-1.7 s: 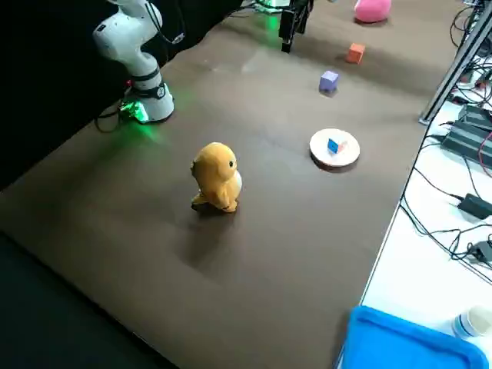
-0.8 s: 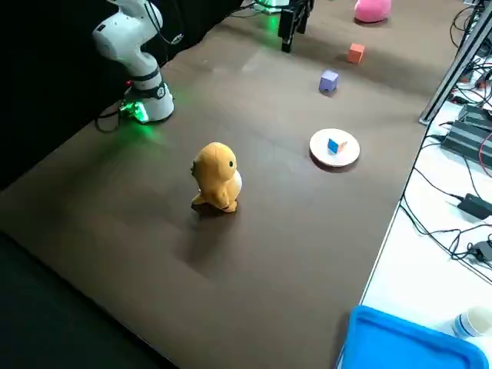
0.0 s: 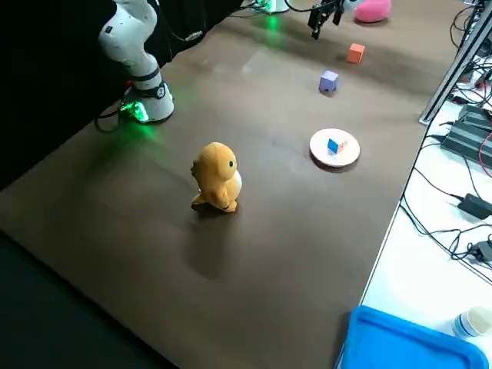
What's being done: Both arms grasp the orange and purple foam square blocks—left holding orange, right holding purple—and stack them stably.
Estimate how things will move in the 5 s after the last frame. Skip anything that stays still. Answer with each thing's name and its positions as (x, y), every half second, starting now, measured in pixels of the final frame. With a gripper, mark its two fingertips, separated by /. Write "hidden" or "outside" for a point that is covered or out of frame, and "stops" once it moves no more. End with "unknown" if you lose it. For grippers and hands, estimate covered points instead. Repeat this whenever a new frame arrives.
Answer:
purple foam cube: (329, 81) (329, 81) (329, 81) (329, 81) (329, 81) (329, 81) (329, 81) (331, 77) (333, 72) (336, 66) (338, 55)
left gripper: (315, 38)/(336, 24) (316, 47)/(337, 43) (316, 56)/(339, 61) (317, 62)/(339, 69) (318, 68)/(338, 75) (318, 73)/(338, 81) (318, 78)/(338, 85) (321, 75)/(339, 81) (324, 71)/(341, 77) (327, 66)/(343, 71) (330, 55)/(345, 60)
right gripper: outside outside outside outside outside (367, 21)/(384, 33) (356, 32)/(373, 42) (353, 37)/(370, 46) (352, 42)/(368, 49) (350, 47)/(366, 52) (350, 50)/(364, 55)

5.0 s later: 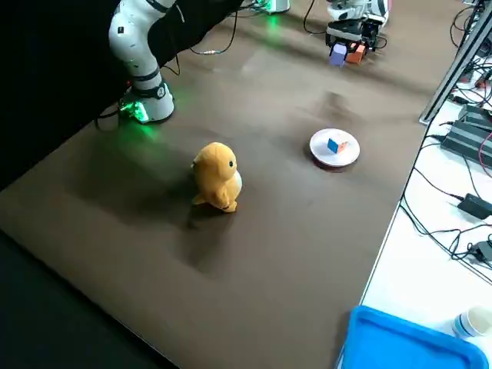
orange foam cube: (355, 53) (356, 54) (356, 54) (353, 57) (343, 65) (336, 71) (333, 73) (330, 76) stops
right gripper: (350, 50)/(364, 55) (350, 51)/(364, 56) (350, 51)/(364, 57) (347, 54)/(361, 60) (337, 61)/(351, 68) (330, 67)/(344, 74) (327, 70)/(340, 76) (324, 72)/(337, 79) stops

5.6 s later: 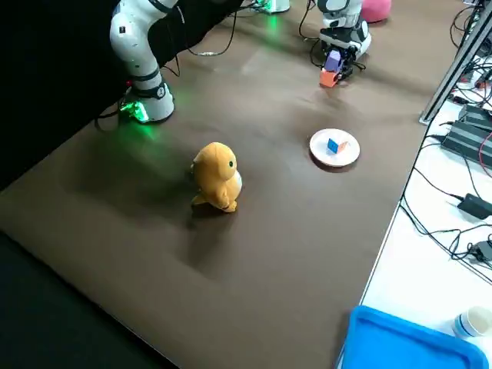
left gripper: (324, 60)/(340, 66) (324, 61)/(339, 67) (323, 62)/(339, 68) (323, 62)/(339, 69) (322, 62)/(341, 69) (321, 62)/(341, 69) (320, 61)/(342, 68) (320, 60)/(343, 67) (321, 59)/(345, 66) (322, 57)/(347, 64) (331, 46)/(357, 52)
right gripper: (324, 73)/(337, 80) (324, 73)/(337, 80) (324, 73)/(337, 80) (324, 73)/(337, 80) (324, 73)/(337, 80) (322, 72)/(339, 81) (321, 71)/(341, 82) (325, 70)/(345, 81) (329, 68)/(349, 79) (334, 66)/(353, 77) (342, 55)/(359, 67)

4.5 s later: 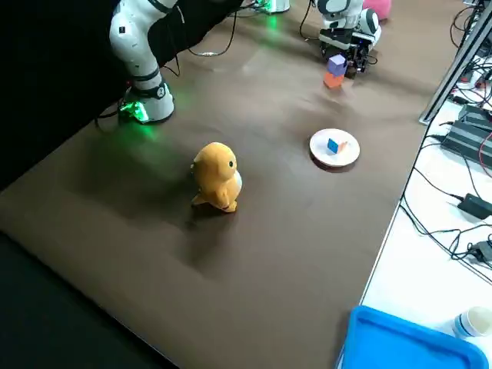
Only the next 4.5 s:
left gripper: (321, 58)/(346, 65) (330, 47)/(357, 53) (339, 37)/(367, 42) (332, 33)/(360, 33) (315, 34)/(342, 26) (298, 35)/(324, 20) (282, 32)/(307, 15) (275, 34)/(301, 17) (271, 37)/(296, 20) (271, 38)/(294, 21)
right gripper: (334, 67)/(353, 78) (341, 56)/(359, 68) (349, 45)/(365, 58) outside outside outside outside outside outside outside

